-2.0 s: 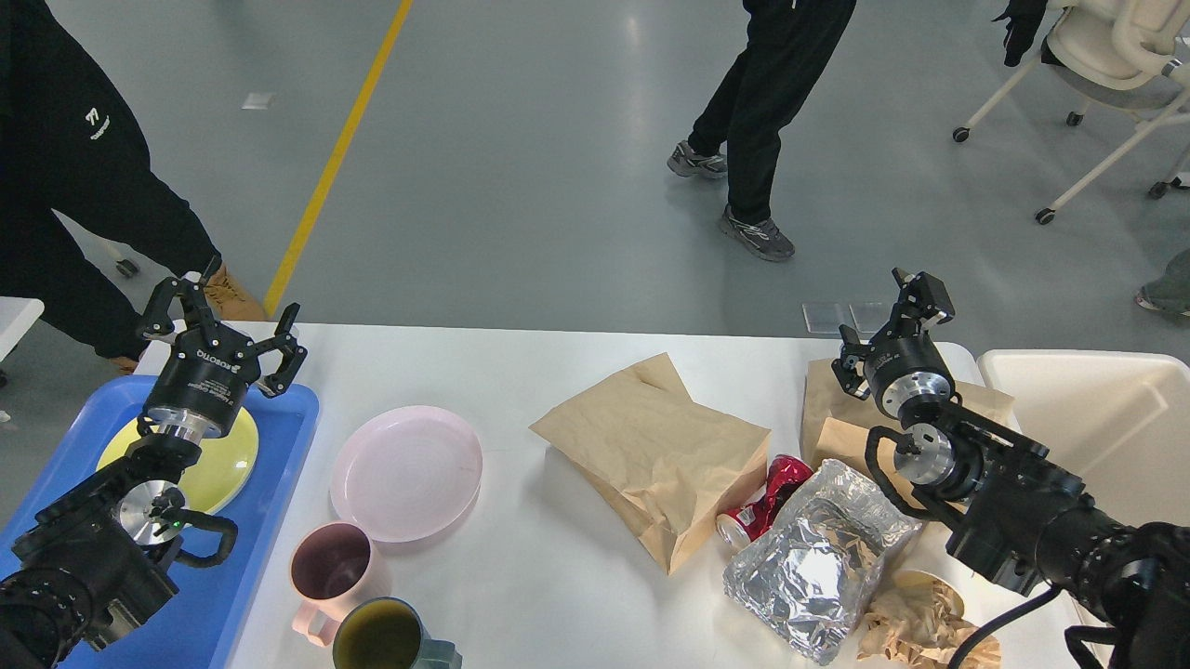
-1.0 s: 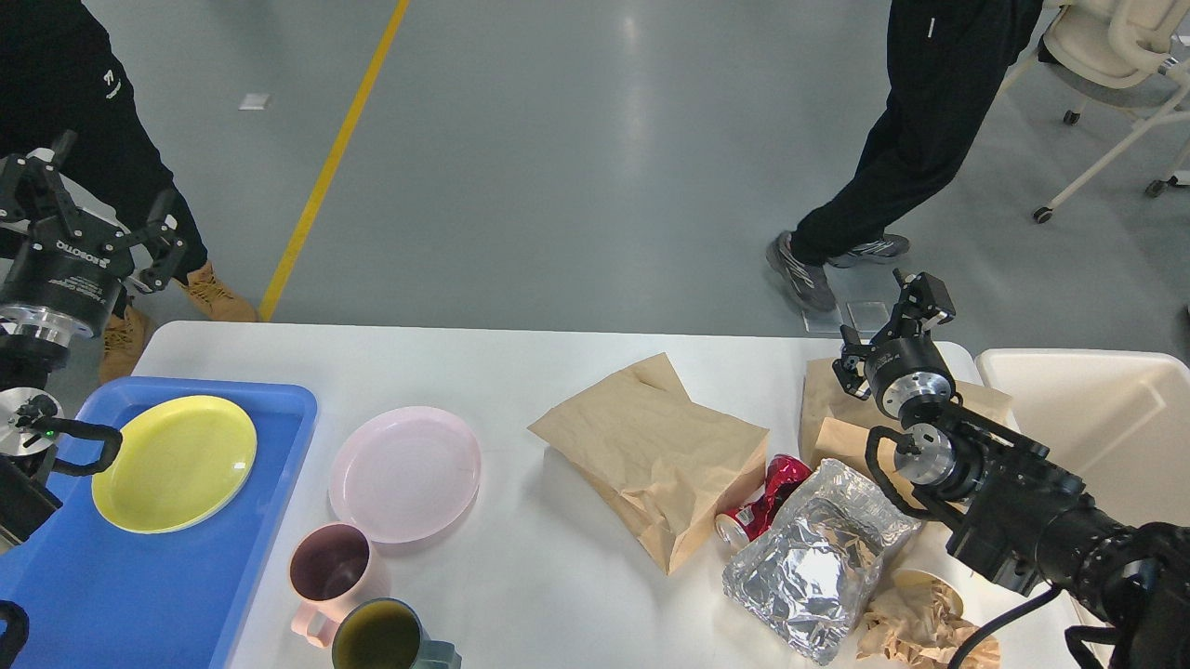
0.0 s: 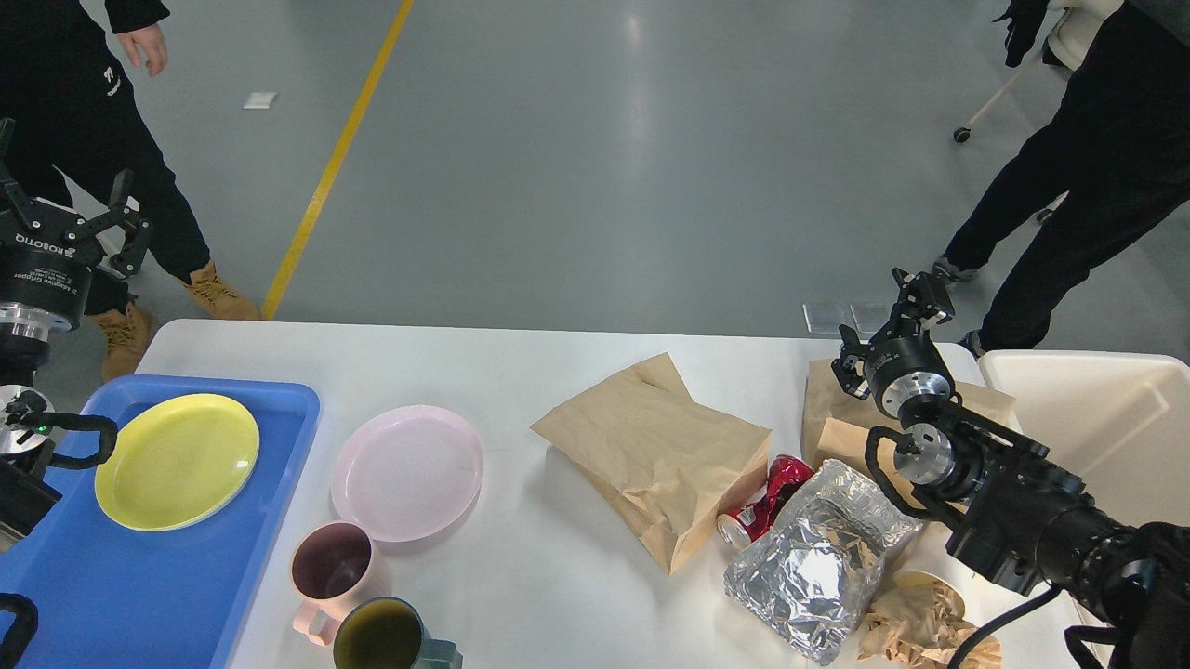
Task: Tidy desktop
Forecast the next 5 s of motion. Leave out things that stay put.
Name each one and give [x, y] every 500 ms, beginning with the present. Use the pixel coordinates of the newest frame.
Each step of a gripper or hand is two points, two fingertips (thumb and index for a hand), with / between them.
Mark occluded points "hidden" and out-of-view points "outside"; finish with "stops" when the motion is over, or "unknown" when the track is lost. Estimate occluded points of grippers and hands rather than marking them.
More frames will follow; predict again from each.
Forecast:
human hand: [134, 65]/[152, 74] [121, 69]/[140, 80] [110, 71]/[130, 82] [122, 67]/[141, 76] [118, 65]/[137, 76] [126, 63]/[144, 74] [121, 63]/[139, 74] stops
robot's left gripper: [19, 122]/[124, 169] [38, 147]/[138, 193] [76, 168]/[159, 222] [149, 233]/[168, 301] [219, 300]/[190, 360] [212, 373]/[147, 416] [180, 418]/[94, 446] [202, 452]/[106, 461] [334, 524]/[254, 524] [324, 568]/[254, 569] [307, 563]/[288, 563]

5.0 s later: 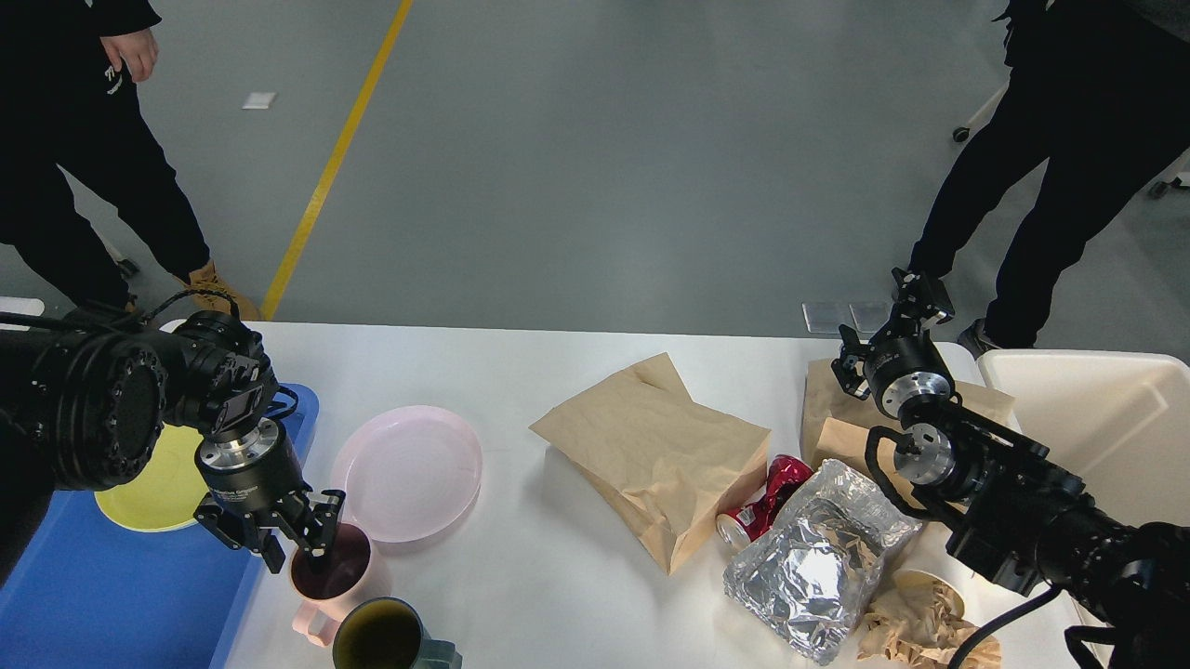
pink mug: [337, 578] [335, 578] [329, 537] [228, 515] [83, 548] [50, 573] [40, 585] [39, 590] stops
robot's left gripper: [307, 564]/[289, 564] [297, 571]/[297, 571] [289, 531]/[289, 531] [160, 515]/[160, 515] [12, 565]/[12, 565] outside outside outside [21, 582]/outside [44, 435]/outside [236, 352]/[146, 353]

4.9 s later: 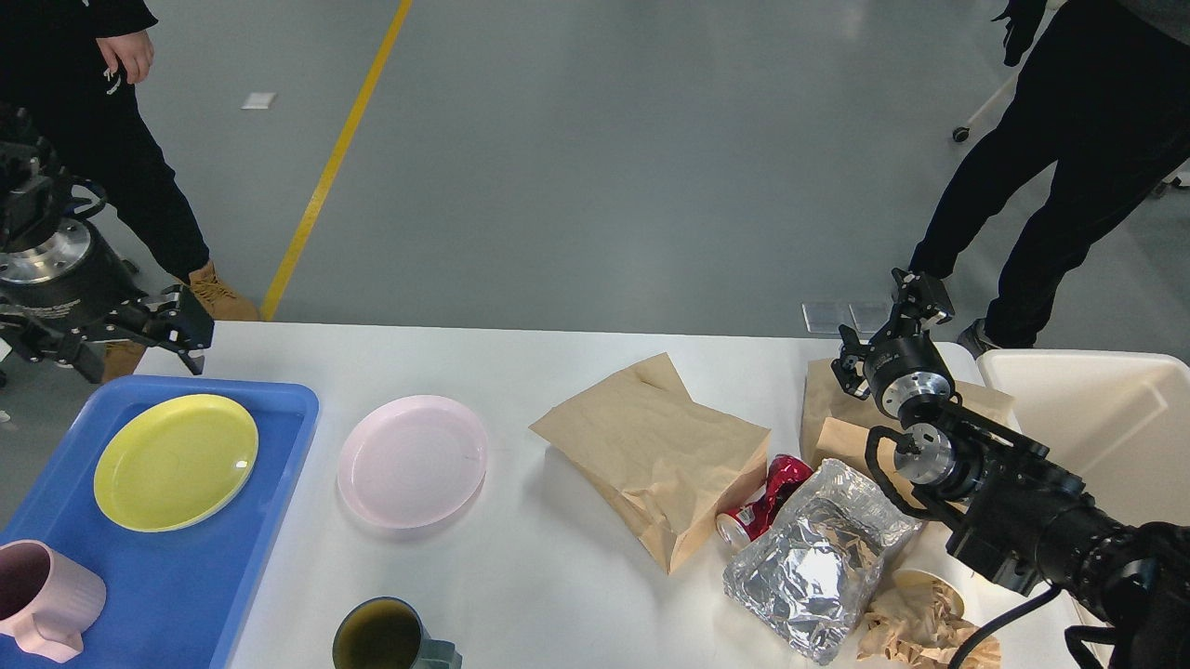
dark teal mug: [389, 643] [389, 643] [389, 643] [389, 643] [389, 643] [389, 643] [393, 648] [388, 597] [290, 542] [167, 553] [145, 579]
robot's left gripper: [208, 360]/[116, 364] [316, 384]/[230, 377] [355, 518]/[276, 521] [365, 566]/[286, 572] [378, 615]/[298, 619] [358, 645]/[327, 646] [347, 667]/[347, 667] [348, 616]/[348, 616] [233, 544]/[233, 544] [75, 586]/[75, 586] [96, 609]/[96, 609]

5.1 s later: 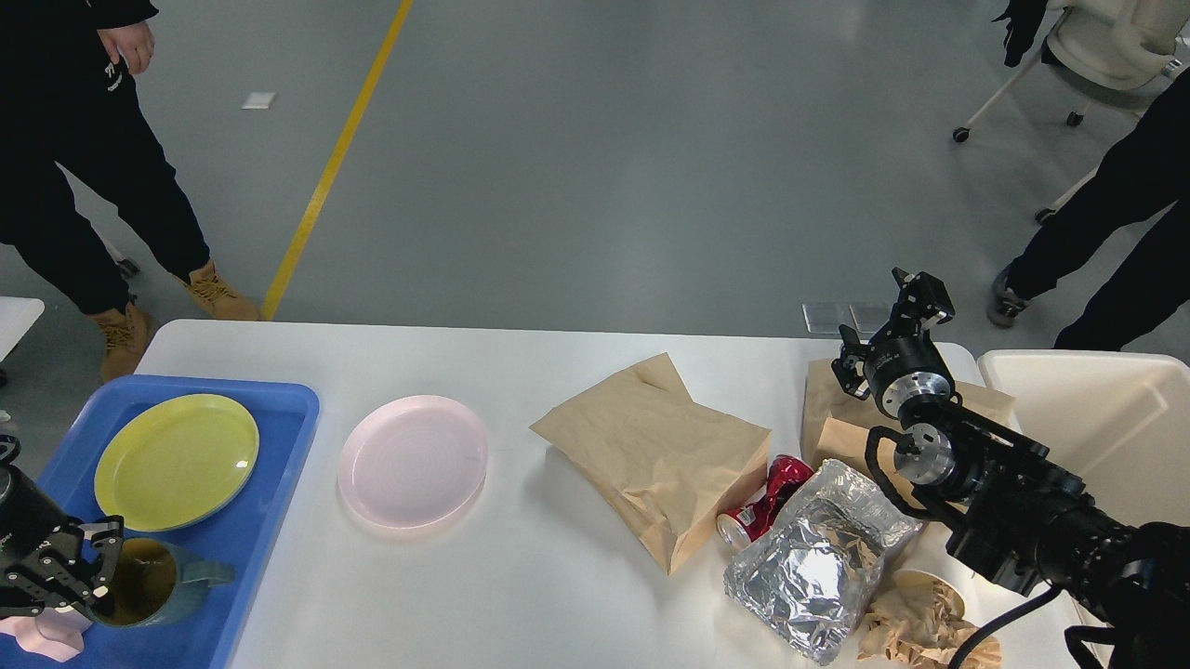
human hand: [113, 61]/[134, 72] [113, 61]/[134, 72] [112, 56]/[132, 67] [109, 36]/[125, 46] [112, 40]/[129, 52] [107, 66]/[126, 76] stops
robot's left gripper: [103, 610]/[99, 612] [128, 613]/[75, 638] [107, 511]/[16, 545] [127, 347]/[34, 366] [216, 381]/[137, 391] [246, 361]/[175, 370] [301, 378]/[233, 387] [333, 370]/[271, 391] [318, 374]/[256, 399] [277, 355]/[214, 383] [304, 345]/[248, 381]

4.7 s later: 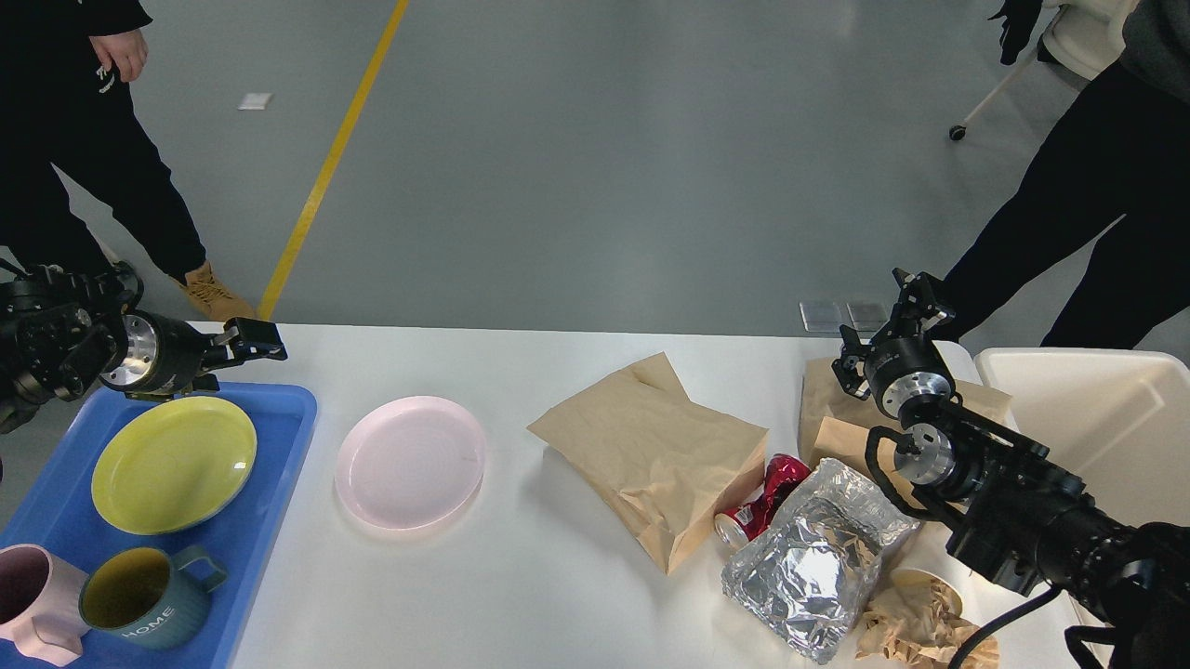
robot's left gripper: [281, 350]/[219, 379] [307, 352]/[251, 389] [305, 348]/[249, 385] [315, 366]/[260, 402] [315, 377]/[259, 414] [342, 378]/[289, 416] [398, 414]/[347, 454] [411, 461]/[352, 491] [384, 464]/[324, 495] [381, 477]/[328, 503] [370, 471]/[316, 496]

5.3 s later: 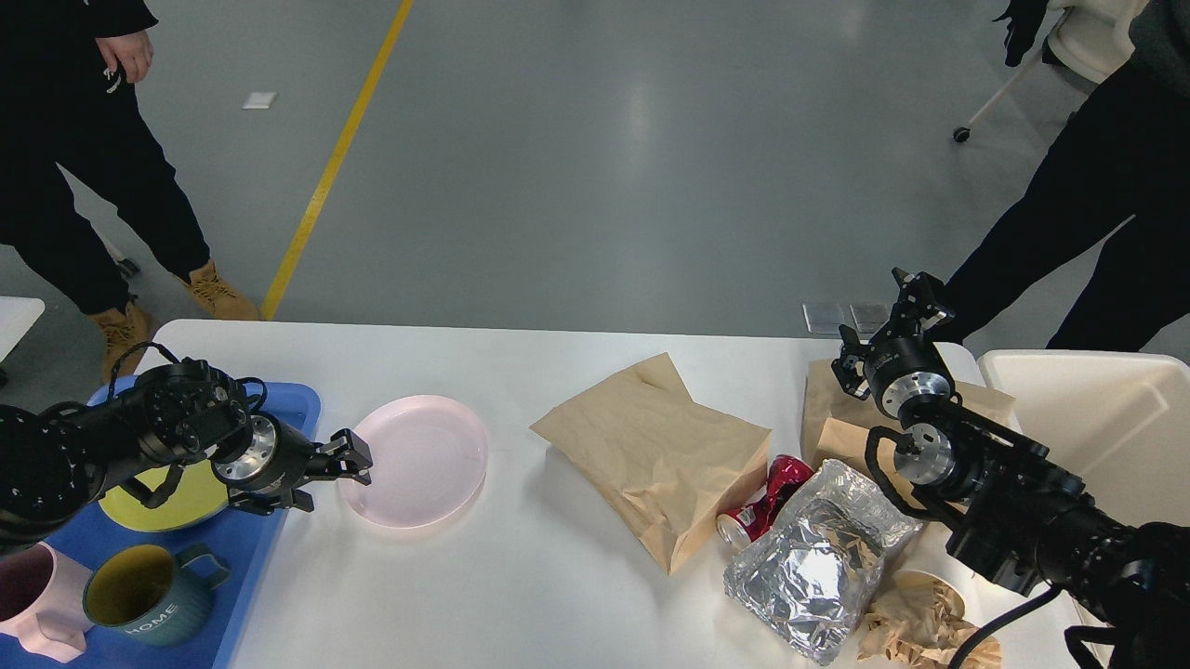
pink plate: [413, 463] [412, 464] [402, 472] [368, 438] [333, 403] [230, 387] [169, 407] [167, 435] [174, 455] stops
robot's left gripper: [360, 476]/[311, 499] [355, 489]/[327, 502] [333, 508]/[333, 508] [331, 507]/[331, 507] [293, 435]/[293, 435] [141, 427]/[141, 427] [97, 458]/[97, 458] [98, 487]/[94, 492] [98, 442]/[41, 499] [110, 366]/[62, 426] [148, 233]/[162, 303]

